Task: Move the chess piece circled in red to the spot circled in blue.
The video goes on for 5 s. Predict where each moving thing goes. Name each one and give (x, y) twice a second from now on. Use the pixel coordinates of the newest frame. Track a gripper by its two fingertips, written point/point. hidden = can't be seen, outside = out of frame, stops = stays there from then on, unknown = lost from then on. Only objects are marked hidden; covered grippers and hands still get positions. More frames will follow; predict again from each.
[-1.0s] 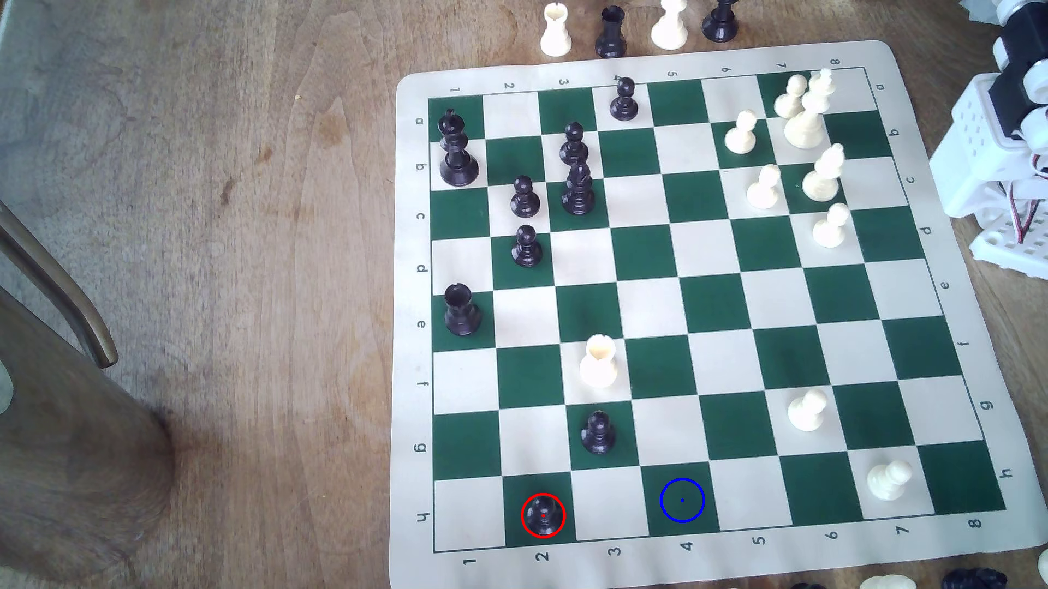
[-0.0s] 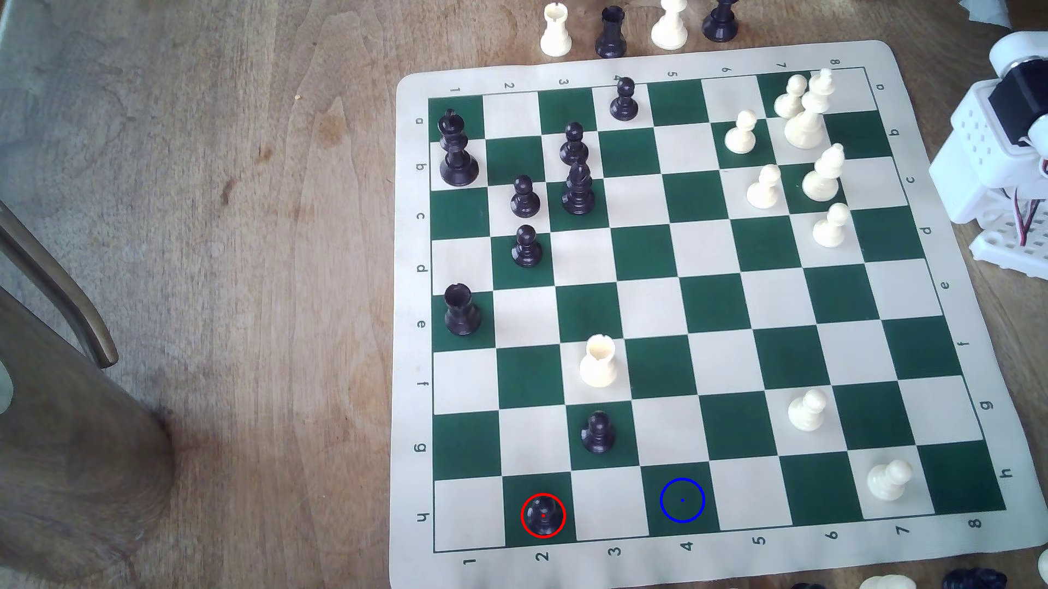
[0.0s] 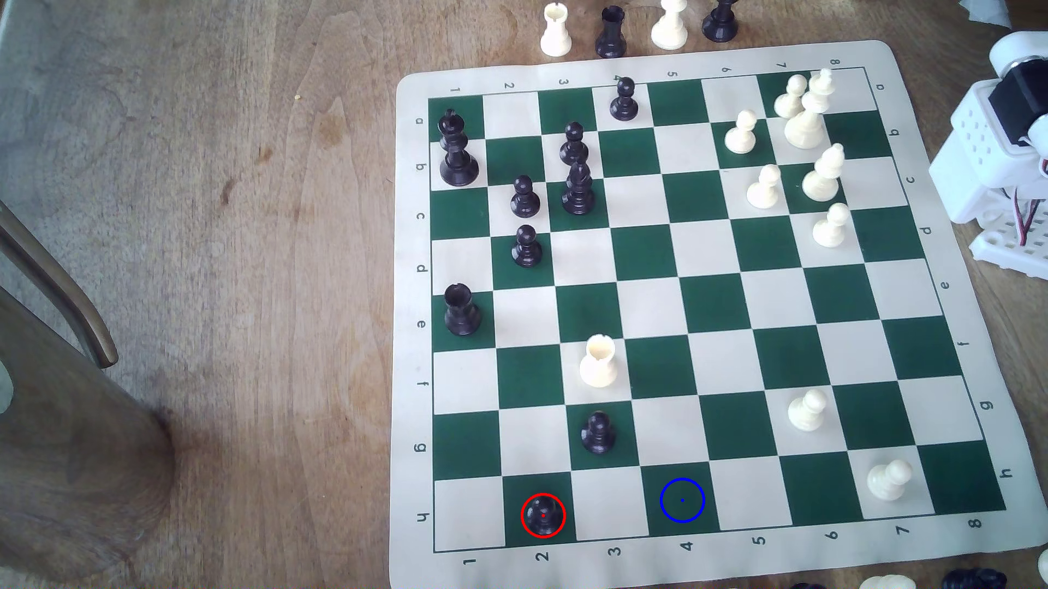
gripper: outside outside (714, 37)/outside (598, 341)/(584, 305) (572, 439)/(564, 405) (534, 473)/(526, 438) (530, 503)/(522, 468) (552, 531)/(543, 496) (527, 535)/(518, 501) (522, 525)/(515, 497) (517, 527)/(511, 501)

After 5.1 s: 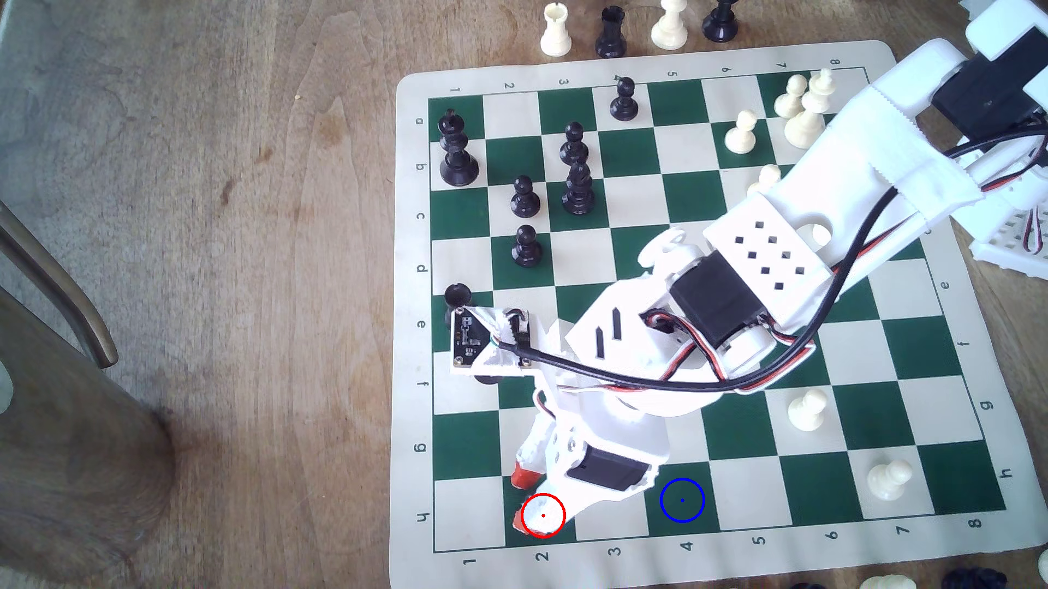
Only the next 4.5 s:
black chess pawn: hidden hidden hidden (557, 414) (589, 436) (630, 463) (671, 490) (685, 505) stops
gripper: (517, 527)/(512, 504) (517, 526)/(515, 520) (506, 510)/(505, 505) (487, 425)/(485, 419) (642, 456)/(639, 450) (682, 515)/(679, 509) (663, 516)/(660, 511) (670, 525)/(667, 520) (669, 528)/(654, 499) (628, 487)/(610, 443)

